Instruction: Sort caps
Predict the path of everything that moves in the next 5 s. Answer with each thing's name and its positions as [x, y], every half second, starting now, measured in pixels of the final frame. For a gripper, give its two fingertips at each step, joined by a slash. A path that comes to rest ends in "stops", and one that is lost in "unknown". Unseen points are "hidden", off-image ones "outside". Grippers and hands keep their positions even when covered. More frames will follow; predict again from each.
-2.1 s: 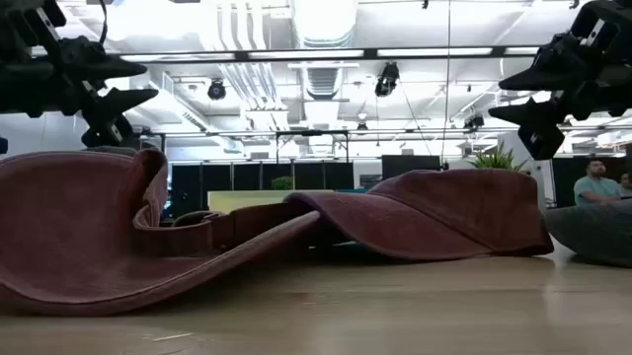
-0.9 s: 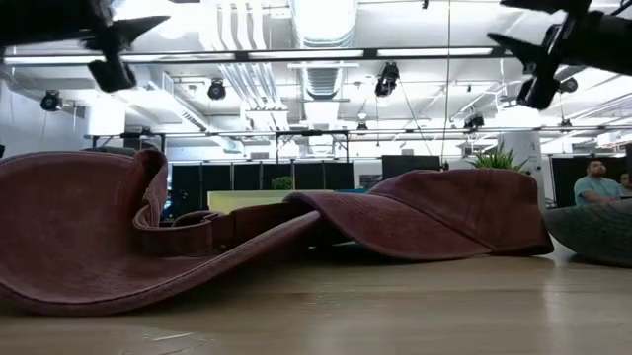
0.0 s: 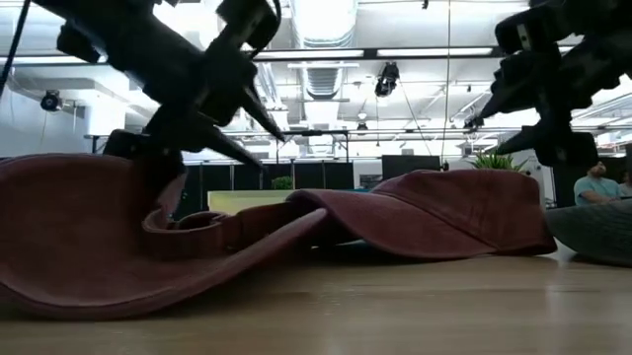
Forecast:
maroon cap: [427, 214] [439, 212] [443, 211] [453, 210] [465, 208] [477, 206] [447, 175] [359, 102] [356, 78] [359, 57] [362, 42]
maroon visor: [153, 237] [183, 238] [202, 249] [227, 237] [253, 218] [280, 199] [276, 228] [254, 236] stops
gray cap: [618, 232] [622, 230] [624, 230] [626, 229] [629, 228] stops
robot's left gripper: [264, 172]/[283, 148] [309, 144]/[328, 120] [311, 146]/[333, 125] [329, 211]/[350, 189] [364, 201]/[379, 179] [367, 191]/[380, 171] [402, 140]/[404, 136] [318, 32]/[318, 32] outside [294, 27]/[293, 29] outside
robot's right gripper: [483, 120]/[497, 154] [483, 170]/[508, 206] [490, 188]/[514, 221] [502, 192]/[524, 226] [510, 203]/[531, 237] [512, 201]/[533, 239] [475, 157]/[489, 198] [481, 115]/[488, 147] [461, 50]/[467, 88] [456, 69]/[472, 103] [437, 137]/[454, 156]

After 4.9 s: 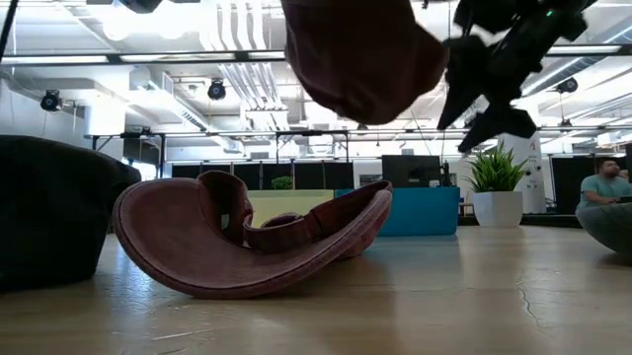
maroon cap: [361, 39] [365, 57] [400, 89] [418, 129] [437, 168] [435, 185] [419, 185] [403, 185] [393, 179] [392, 172] [420, 173]
maroon visor: [253, 237] [253, 237] [253, 237] [259, 231] [266, 225] [262, 224] [250, 226] [239, 229] [206, 232] [186, 234] [184, 234]
robot's left gripper: outside [285, 3]/[284, 5] [330, 48]/[329, 49] [368, 117]/[367, 118] [377, 165]/[375, 168] [377, 153]/[376, 156] [350, 171]/[349, 174] [333, 181]/[331, 184] [320, 170]/[318, 173] [335, 165]/[333, 170] [391, 165]/[389, 171]
robot's right gripper: [440, 133]/[458, 153] [419, 108]/[432, 134] [399, 97]/[412, 130] [414, 171]/[433, 203] [415, 171]/[431, 207] [408, 159]/[424, 196] [442, 134]/[453, 160] [408, 191]/[423, 210] [418, 247]/[433, 253] [423, 198]/[438, 207] [394, 205]/[407, 217]

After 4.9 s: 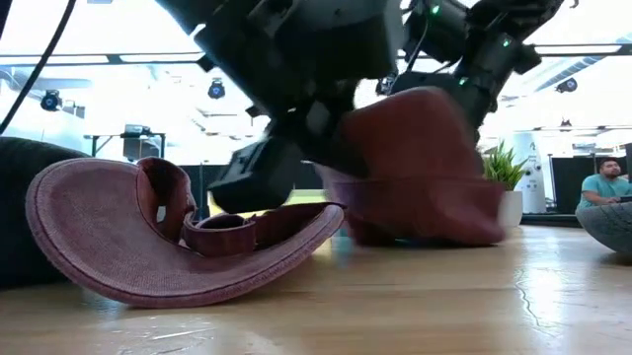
maroon cap: [415, 171] [442, 180] [442, 173] [442, 165] [442, 158] [434, 176] [427, 193] [427, 193] [433, 196] [453, 198] [458, 198]
maroon visor: [186, 234] [178, 237] [178, 236] [178, 235] [178, 234] [178, 233] [178, 233] [178, 233] [180, 230] [170, 230] [168, 231]
robot's left gripper: [376, 165]/[374, 171] [367, 187]/[365, 193] [366, 173]/[364, 179] [362, 177]/[360, 186] [364, 141]/[365, 153] [334, 133]/[328, 169] outside/[243, 20] [368, 96]/[381, 86] [385, 201]/[399, 198] [352, 206]/[366, 207] [317, 128]/[317, 121]
robot's right gripper: [397, 192]/[410, 205] [391, 207]/[404, 219] [398, 171]/[404, 184] [436, 201]/[440, 213] [439, 202]/[443, 214] [442, 211]/[446, 220] [445, 210]/[444, 216] [463, 166]/[462, 180] [495, 211]/[496, 220] [558, 208]/[547, 223] [491, 165]/[485, 182]

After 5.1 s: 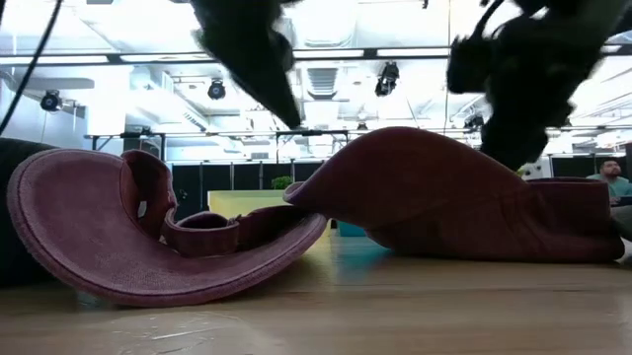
maroon visor: [168, 231] [171, 229] [173, 229] [174, 229] [174, 229] [174, 229] [176, 228] [179, 227] [182, 227] [190, 226] [199, 226]
robot's left gripper: [290, 124]/[282, 112] [327, 196]/[332, 193] [351, 159]/[358, 154] [357, 127]/[361, 118] [372, 169]/[371, 174] [394, 157]/[401, 154] [374, 142]/[375, 137] [363, 195]/[356, 209] [363, 199]/[365, 205] [368, 196]/[375, 200] [370, 189]/[383, 190]
robot's right gripper: [473, 176]/[472, 190] [479, 236]/[475, 247] [473, 192]/[464, 208] [554, 118]/[523, 145] [627, 177]/[578, 196] [587, 154]/[548, 181] [562, 179]/[528, 200] [562, 178]/[528, 200] [563, 179]/[531, 201] [566, 184]/[534, 204] [566, 184]/[534, 205]

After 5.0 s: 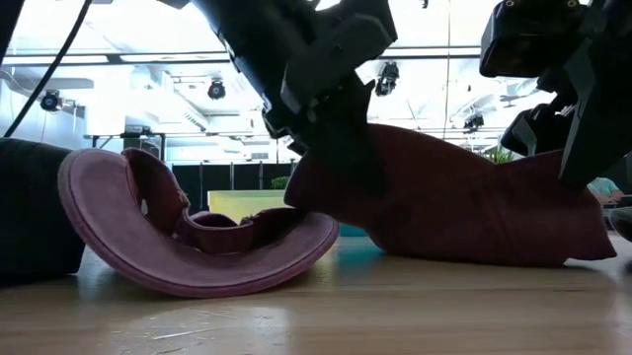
maroon cap: [450, 197] [462, 187] [513, 113] [456, 95] [399, 76] [354, 49] [358, 0] [372, 0] [369, 4] [386, 44] [389, 106]
maroon visor: [199, 226] [148, 223] stops
robot's left gripper: [370, 189]/[383, 190] [376, 182]/[376, 183] [459, 55]/[460, 53] [408, 52]/[408, 51] [342, 25]/[342, 24] outside outside outside outside [327, 44]/[342, 22] [327, 45]/[345, 13]
robot's right gripper: [566, 184]/[534, 205] [576, 182]/[542, 205] [545, 105]/[504, 152] [565, 7]/[505, 57] [563, 41]/[515, 59] [517, 14]/[495, 32] outside outside outside [408, 16]/[408, 16] [392, 81]/[392, 82]

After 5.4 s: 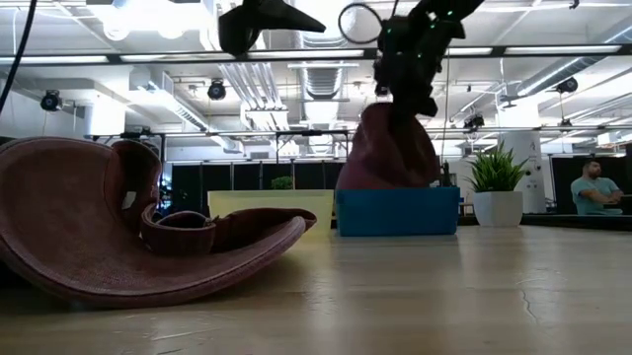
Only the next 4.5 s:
maroon cap: [388, 158] [386, 171] [377, 182] [378, 185] [379, 188] [380, 190] [380, 190] [376, 193] stops
robot's left gripper: [326, 29]/outside [323, 34]/outside [323, 34]/outside [322, 31]/outside [311, 17]/outside [292, 44]/[309, 16] [292, 51]/[310, 27] [292, 51]/[310, 27] [277, 70]/[294, 50] [226, 117]/[212, 95]
robot's right gripper: [391, 130]/[392, 130] [380, 144]/[380, 144] [360, 158]/[361, 159] [362, 154]/[365, 162] [363, 149]/[367, 153] [410, 130]/[418, 128] [432, 170]/[435, 166] [408, 195]/[410, 192] [413, 187]/[415, 184] [412, 119]/[414, 122]

